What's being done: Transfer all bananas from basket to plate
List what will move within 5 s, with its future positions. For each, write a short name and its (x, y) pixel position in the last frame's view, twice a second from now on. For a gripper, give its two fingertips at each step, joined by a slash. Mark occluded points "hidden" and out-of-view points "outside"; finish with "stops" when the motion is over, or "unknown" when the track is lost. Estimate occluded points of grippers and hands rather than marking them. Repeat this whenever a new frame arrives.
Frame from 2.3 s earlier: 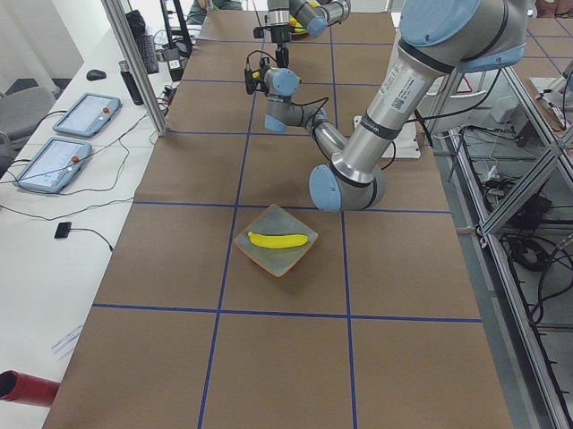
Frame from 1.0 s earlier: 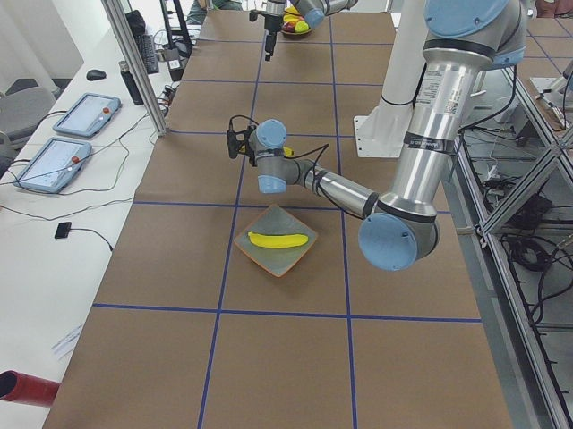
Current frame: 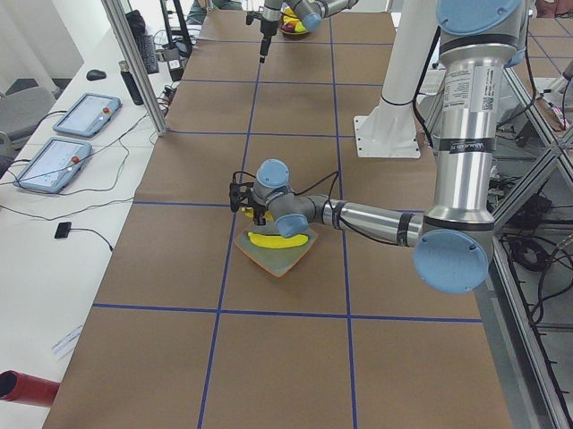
yellow banana: (269, 214) (272, 221) (275, 227) (276, 229) stops
robot's left gripper: (255, 220)/(255, 210) (259, 228)/(258, 219) (262, 236)/(261, 226) (261, 233)/(260, 224) (261, 234)/(261, 224) (261, 237)/(260, 216) (260, 223)/(260, 199) (255, 228)/(258, 203) (257, 234)/(261, 209) stops
robot's right gripper: (262, 62)/(265, 55) (261, 63)/(264, 56) (261, 64)/(264, 56) (261, 64)/(264, 56) (261, 64)/(264, 56) (261, 63)/(264, 56) (261, 63)/(264, 55) (261, 55)/(264, 47) (269, 33)/(270, 23) (281, 13)/(282, 2) (291, 3)/outside

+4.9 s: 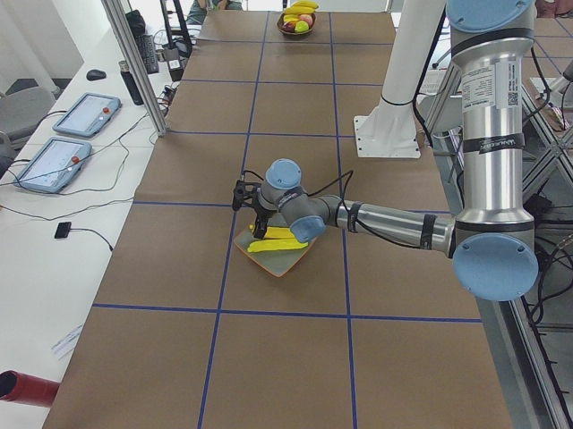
robot's left gripper: (256, 233)/(260, 209) (255, 233)/(259, 209) (254, 232)/(259, 208) (254, 231)/(258, 207) (254, 231)/(258, 206) (254, 230)/(258, 206) (253, 229)/(258, 204) (253, 228)/(257, 204) (251, 224)/(254, 200) (239, 199)/(240, 175) (237, 164)/(235, 140)
robot's right gripper: (289, 4)/outside outside outside (305, 3)/outside (306, 4)/(307, 1) (306, 5)/(307, 2) (305, 4)/(305, 3) outside outside outside (256, 8)/(257, 7)

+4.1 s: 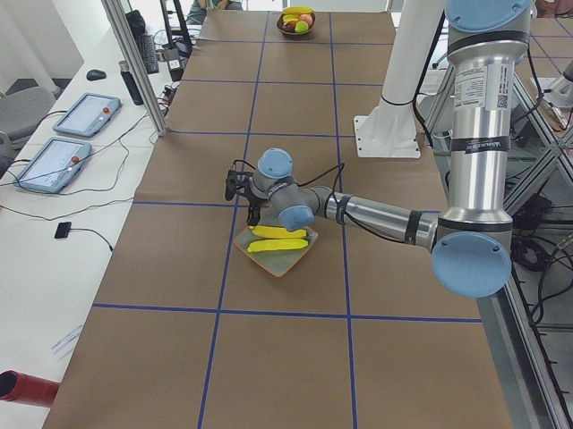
curved yellow banana: hidden hidden hidden (229, 31) (232, 46) (235, 60) (247, 63) (258, 64) (269, 64) (274, 62) (273, 61)
robot's left gripper: (249, 222)/(252, 197) (237, 192)/(238, 167) (238, 159)/(236, 136) (243, 145)/(241, 122) (252, 128)/(249, 106) (257, 109)/(253, 86) (258, 96)/(253, 73) (257, 88)/(250, 65) (254, 82)/(246, 60) (251, 79)/(242, 57) (253, 76)/(244, 54)
robot's right gripper: outside outside (253, 11)/(254, 10) (234, 29)/(236, 28) (231, 45)/(234, 46) (241, 58)/(244, 62) (252, 57)/(255, 63) (266, 60)/(269, 67) (275, 59)/(278, 68) (281, 56)/(283, 65) (279, 53)/(282, 63)

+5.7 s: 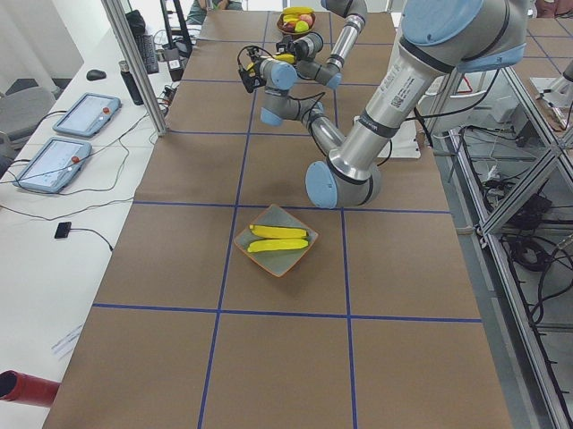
curved yellow banana: (270, 61) (270, 61) (270, 61) (270, 61) (272, 72) (274, 84) (270, 123) (267, 159) (267, 186) (267, 204) (269, 214)
robot's left gripper: (257, 73)/(249, 53) (259, 73)/(251, 55) (261, 72)/(254, 56) (263, 70)/(257, 56) (263, 68)/(259, 58) (264, 86)/(261, 76) (259, 125)/(257, 115) (260, 164)/(260, 154) (259, 191)/(260, 181) (253, 209)/(255, 198) (261, 220)/(261, 210)
robot's right gripper: (278, 54)/(280, 65) (278, 55)/(280, 65) (278, 55)/(280, 65) (278, 55)/(280, 65) (278, 51)/(280, 68) (278, 45)/(279, 68) (269, 55)/(268, 73) (259, 66)/(258, 76) (250, 64)/(250, 69) (249, 62)/(249, 64) (247, 57)/(247, 56)

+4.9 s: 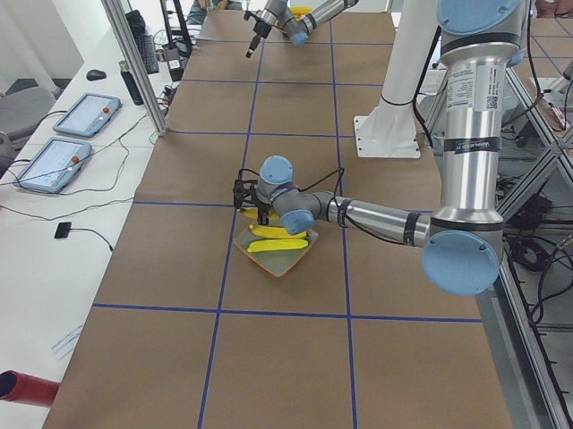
curved yellow banana: (268, 214) (272, 214) (277, 215) (280, 217) (283, 220) (283, 223) stops
robot's left gripper: (259, 219)/(260, 209) (267, 221)/(267, 211) (271, 220)/(271, 210) (272, 222)/(272, 212) (273, 225)/(273, 214) (272, 227)/(270, 206) (267, 210)/(264, 186) (264, 182)/(263, 159) (268, 169)/(268, 147) stops
robot's right gripper: (247, 57)/(247, 57) (248, 56)/(247, 56) (248, 56)/(248, 55) (248, 56)/(248, 55) (249, 55)/(248, 54) (249, 54)/(249, 54) (249, 52)/(249, 52) (246, 36)/(246, 34) (249, 9)/(250, 4) (272, 5)/outside (292, 10)/(292, 2)

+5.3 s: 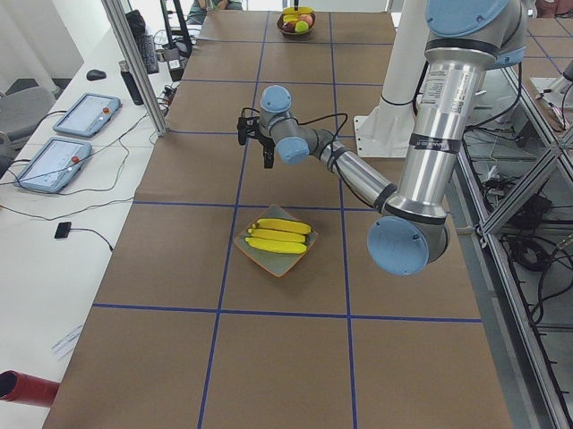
golden yellow banana: (297, 11) (297, 11) (297, 11) (297, 11) (296, 11) hidden hidden hidden (236, 34) (247, 46) (258, 59)
robot's left gripper: (266, 166)/(266, 144) (267, 165)/(267, 143) (267, 164)/(267, 142) (266, 164)/(267, 141) (267, 164)/(267, 141) (267, 163)/(267, 141) (263, 157)/(262, 136) (255, 150)/(253, 129) (252, 139)/(248, 118) (248, 120)/(242, 97) (250, 98)/(242, 75)
robot's right gripper: (297, 10)/(298, 1) (299, 11)/(301, 3) (300, 12)/(302, 4) (301, 13)/(302, 8) (298, 11)/(299, 8) outside (271, 3)/(272, 1) (251, 18)/(251, 17) (240, 44)/(242, 43) (253, 61)/(254, 62) (266, 66)/(266, 68)

